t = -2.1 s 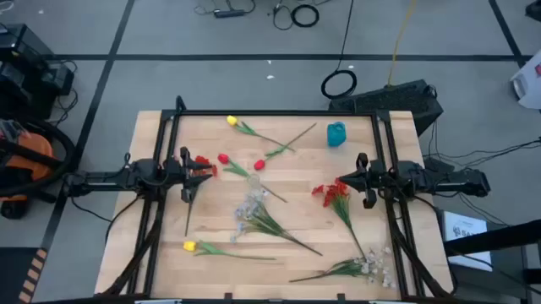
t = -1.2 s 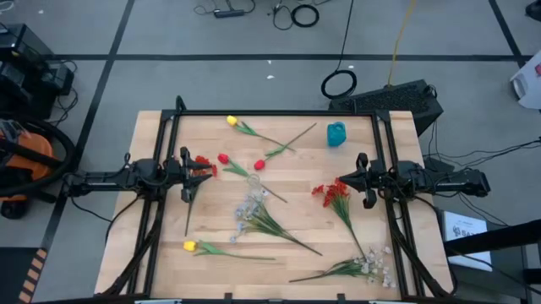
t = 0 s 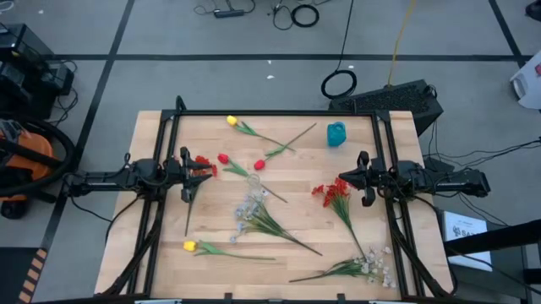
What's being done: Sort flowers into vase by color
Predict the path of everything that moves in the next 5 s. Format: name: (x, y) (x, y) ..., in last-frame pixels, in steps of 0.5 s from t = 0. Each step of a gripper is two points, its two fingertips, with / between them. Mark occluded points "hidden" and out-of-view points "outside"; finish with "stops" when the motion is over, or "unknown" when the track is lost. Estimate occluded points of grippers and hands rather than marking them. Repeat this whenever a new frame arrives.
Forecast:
red flower bunch: (339, 207) (339, 207) (339, 207) (339, 207) (339, 207) (339, 207) (337, 207) (335, 208) (336, 184) (340, 143) (343, 103)
white flower bunch: (353, 269) (353, 269) (353, 269) (353, 269) (353, 269) (353, 269) (353, 269) (357, 267) (354, 260) (345, 251) (336, 241)
robot's right gripper: (339, 176)/(339, 176) (338, 176)/(338, 176) (337, 160)/(337, 160) (342, 187)/(342, 187) (351, 204)/(353, 203) (342, 215)/(353, 208) (338, 220)/(349, 214) (341, 219)/(342, 218) (322, 200)/(322, 200) (320, 150)/(320, 150) (334, 109)/(334, 109)

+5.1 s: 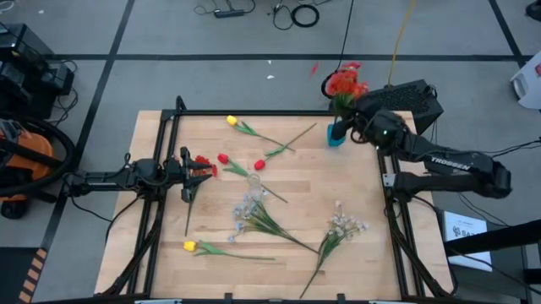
red flower bunch: (344, 95) (344, 90) (343, 86) (348, 101) (345, 108) (342, 108) (341, 106) (340, 106) stops
robot's left gripper: (212, 167)/(213, 176) (212, 167)/(213, 176) (212, 167)/(213, 176) (212, 167)/(213, 176) (212, 167)/(213, 176) (212, 167)/(213, 176) (212, 167)/(213, 176) (212, 167)/(213, 176) (212, 168)/(212, 175) (210, 160)/(212, 164) (224, 164)/(229, 166)
robot's right gripper: (337, 103)/(337, 103) (344, 88)/(344, 88) (338, 93)/(338, 93) (342, 107)/(342, 107) (339, 113)/(341, 112) (344, 120)/(350, 116) (367, 141)/(369, 141) (355, 160)/(355, 160) (338, 182)/(338, 182) (336, 187)/(336, 187) (342, 187)/(342, 187)

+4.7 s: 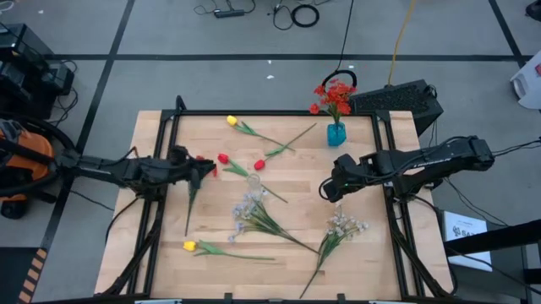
robot's left gripper: (214, 162)/(217, 165) (229, 170)/(235, 172) (221, 210)/(229, 209) (218, 250)/(226, 249) (214, 253)/(222, 252) (218, 249)/(226, 247) (219, 250)/(226, 245) (215, 256)/(222, 250) (220, 252)/(226, 246) (219, 249)/(224, 246) (215, 241)/(216, 240)

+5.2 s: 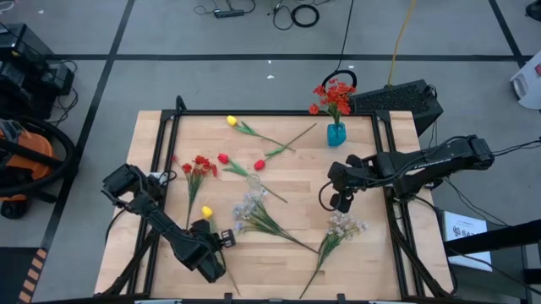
yellow tulip: (216, 241) (223, 237) (218, 222) (216, 178) (218, 151) (223, 138) (239, 145) (247, 149) (248, 151) (251, 156) (254, 164)
robot's left gripper: (217, 237)/(218, 236) (220, 235)/(221, 235) (217, 228)/(218, 228) (224, 177)/(224, 177) (213, 151)/(214, 151) (227, 136)/(228, 137) (252, 148)/(252, 148) (251, 153)/(251, 154) (250, 150)/(250, 151) (252, 155)/(252, 155) (250, 155)/(252, 161)
robot's right gripper: (333, 188)/(333, 188) (330, 188)/(330, 188) (330, 188)/(330, 188) (326, 188)/(326, 188) (324, 185)/(324, 185) (322, 185)/(322, 185) (321, 184)/(321, 184) (321, 184)/(321, 184) (321, 184)/(321, 184) (319, 183)/(319, 183) (317, 183)/(317, 183)

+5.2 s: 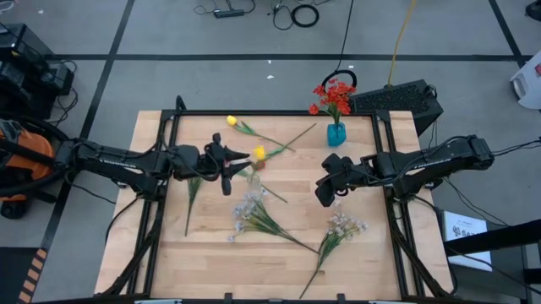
yellow tulip: (256, 168) (266, 178) stops
white flower bunch: (334, 239) (334, 239) (334, 239) (334, 239) (334, 239) (334, 239) (331, 237) (346, 214) (328, 171) (300, 142) (273, 117)
robot's left gripper: (250, 155)/(252, 162) (247, 155)/(249, 162) (227, 158)/(229, 164) (224, 164)/(226, 170) (220, 166)/(222, 172) (220, 169)/(221, 176) (220, 170)/(221, 176) (219, 168)/(221, 174) (221, 166)/(223, 171) (224, 159)/(226, 164) (227, 160)/(229, 165)
robot's right gripper: (317, 183)/(317, 183) (317, 184)/(317, 184) (317, 182)/(317, 182) (338, 216)/(338, 216) (339, 248)/(339, 248) (317, 261)/(325, 263) (321, 259)/(325, 259) (347, 234)/(348, 233) (332, 188)/(332, 188) (303, 164)/(303, 164) (272, 142)/(272, 142)

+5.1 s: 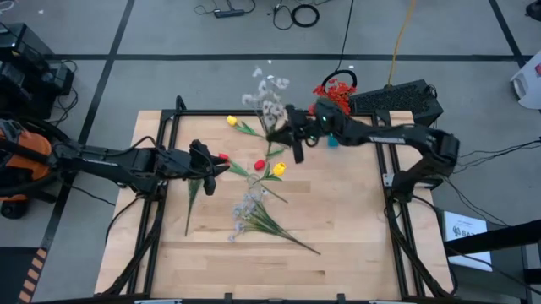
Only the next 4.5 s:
yellow tulip: (267, 177) (266, 178) (265, 180) (264, 182) (262, 182) (261, 179) (259, 173) (257, 169) stops
white flower bunch: (267, 111) (264, 126) (261, 140) (259, 155) (254, 160) (249, 167) (250, 174) (255, 176) stops
robot's left gripper: (227, 160)/(230, 166) (227, 160)/(230, 166) (227, 160)/(230, 166) (227, 160)/(230, 166) (227, 160)/(230, 166) (227, 160)/(230, 166) (226, 161)/(229, 166) (218, 156)/(222, 159) (198, 173)/(203, 174) (190, 183)/(195, 187)
robot's right gripper: (266, 136)/(266, 136) (257, 150)/(257, 150) (251, 166)/(251, 165) (253, 171)/(251, 166) (252, 172)/(248, 164) (258, 163)/(256, 155) (270, 147)/(269, 139) (299, 151)/(300, 144) (314, 170)/(318, 164) (310, 191)/(315, 185)

